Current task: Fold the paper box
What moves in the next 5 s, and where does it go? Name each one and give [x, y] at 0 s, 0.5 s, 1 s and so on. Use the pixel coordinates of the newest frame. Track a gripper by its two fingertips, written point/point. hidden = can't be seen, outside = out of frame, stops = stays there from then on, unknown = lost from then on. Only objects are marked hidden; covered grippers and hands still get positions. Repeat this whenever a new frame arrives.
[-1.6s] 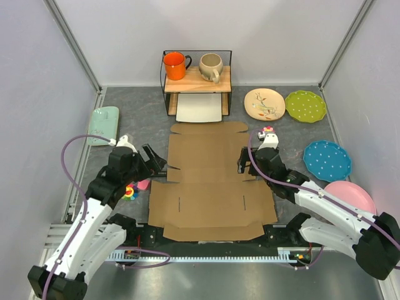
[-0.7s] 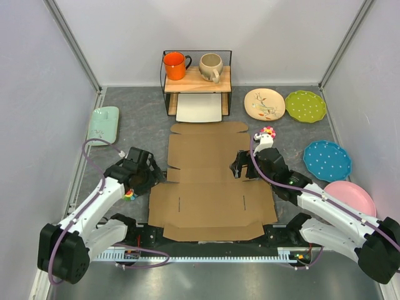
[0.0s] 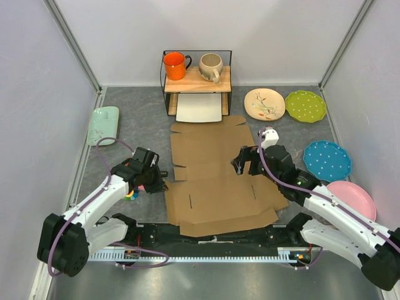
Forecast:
brown cardboard box: [219, 179] [220, 181] [220, 182] [220, 183] [217, 177] [215, 171] [215, 170] [215, 169] [220, 166] [228, 162] [236, 157]
robot's left gripper: [167, 188]/[167, 188] [172, 171]/[172, 171] [175, 172]/[175, 172] [176, 155]/[176, 155] [153, 138]/[167, 138] [149, 171]/[166, 158] [165, 208]/[181, 192] [173, 221]/[187, 209] [196, 210]/[197, 209] [195, 205]/[195, 205] [205, 193]/[205, 193]
robot's right gripper: [232, 161]/[251, 158] [238, 151]/[258, 147] [243, 145]/[264, 141] [248, 144]/[270, 141] [248, 147]/[269, 143] [242, 154]/[262, 150] [236, 160]/[255, 156] [237, 161]/[256, 157] [240, 159]/[259, 156] [241, 154]/[261, 151] [253, 134]/[274, 129]

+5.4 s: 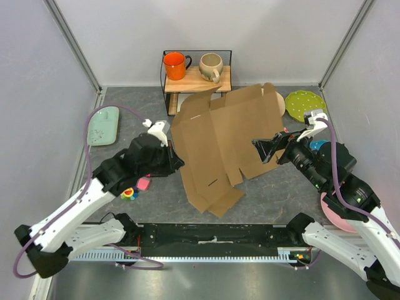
brown cardboard box: [224, 144] [235, 175] [235, 177] [235, 178] [237, 175] [238, 167] [229, 163] [220, 160] [220, 161] [219, 161] [219, 156]
robot's left gripper: [184, 163]/[184, 163] [164, 156]/[180, 156] [158, 177]/[176, 169] [168, 202]/[183, 189] [179, 191]/[181, 191] [195, 160]/[195, 160] [178, 141]/[178, 141] [153, 142]/[166, 135] [157, 190]/[163, 175] [172, 201]/[182, 186] [177, 188]/[177, 188]
robot's right gripper: [254, 138]/[275, 133] [254, 142]/[276, 136] [248, 149]/[268, 143] [245, 153]/[265, 147] [244, 156]/[264, 150] [247, 152]/[267, 146] [251, 150]/[272, 143] [250, 153]/[271, 146] [240, 156]/[259, 150] stops

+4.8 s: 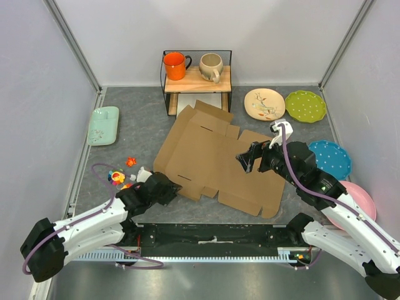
brown cardboard box: [219, 161] [219, 150] [222, 148] [224, 173] [208, 165] [208, 174] [209, 185] [210, 192] [211, 194] [212, 193] [207, 192]
robot's left gripper: [175, 193]/[180, 186] [179, 177]/[179, 177] [175, 143]/[175, 143] [169, 151]/[169, 151] [162, 135]/[162, 135] [177, 137]/[177, 137] [177, 144]/[177, 144] [174, 150]/[174, 150] [173, 152]/[173, 152] [174, 152]/[174, 152] [172, 146]/[175, 146]
robot's right gripper: [238, 155]/[257, 149] [240, 152]/[260, 146] [249, 145]/[270, 137] [246, 154]/[267, 146] [245, 157]/[265, 149] [237, 150]/[257, 144] [221, 129]/[241, 121] [210, 132]/[229, 121] [206, 136]/[218, 126] [212, 136]/[215, 133] [215, 129]/[216, 127]

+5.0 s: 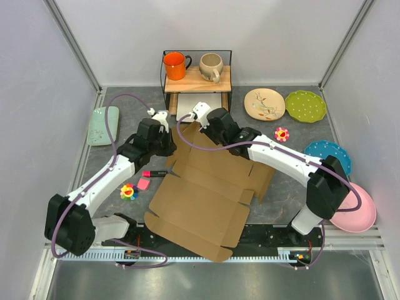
brown cardboard box: [208, 192] [204, 190] [202, 187] [204, 183] [199, 180] [194, 177] [188, 180] [206, 182] [218, 194] [220, 192] [220, 191]
robot's left gripper: [173, 147]/[175, 147] [163, 150]/[168, 150] [159, 151]/[166, 150] [160, 147]/[172, 146] [161, 145]/[172, 144] [163, 150]/[173, 149] [163, 149]/[173, 148] [156, 143]/[168, 142] [164, 148]/[175, 148] [184, 155]/[189, 157] [177, 170]/[194, 171]
robot's right gripper: [214, 130]/[216, 128] [220, 124]/[221, 123] [216, 128]/[230, 115] [228, 127]/[244, 121] [224, 136]/[236, 130] [227, 132]/[228, 132] [219, 130]/[219, 130] [225, 130]/[225, 130] [232, 141]/[232, 141] [230, 138]/[230, 138] [226, 140]/[226, 140]

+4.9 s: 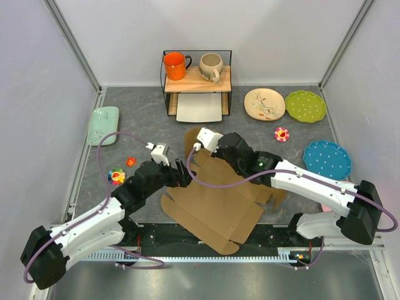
robot's left gripper: [179, 170]/[194, 172] [180, 171]/[196, 170] [188, 160]/[198, 158] [198, 156]/[201, 156] [206, 164]/[210, 165] [192, 154]/[203, 158] [179, 135]/[190, 136] [192, 128]/[197, 127] [193, 141]/[196, 141] [192, 147]/[196, 146] [170, 151]/[182, 149]
robot's right gripper: [227, 140]/[227, 140] [224, 139]/[224, 139] [223, 140]/[223, 140] [223, 140]/[223, 140] [222, 141]/[222, 141] stops

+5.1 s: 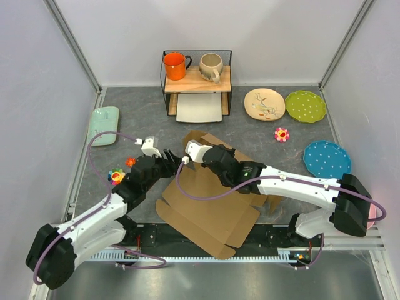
brown cardboard box: [216, 194] [216, 194] [216, 194] [216, 194] [225, 198] [228, 202] [229, 205] [228, 206] [228, 207] stops
robot's left gripper: [171, 160]/[183, 159] [176, 152]/[188, 153] [188, 147]/[188, 147] [188, 148]/[188, 148] [191, 159]/[191, 159] [193, 161]/[195, 161] [194, 162]/[198, 163] [174, 159]/[181, 157] [193, 150]/[198, 149] [201, 159]/[205, 160] [202, 162]/[206, 164]
robot's right gripper: [221, 145]/[221, 145] [221, 144]/[221, 144] [221, 144]/[221, 144] [223, 142]/[223, 142] [224, 146]/[224, 146] [229, 153]/[229, 153] [233, 155]/[233, 155] [232, 157]/[232, 157] [230, 158]/[230, 158] stops

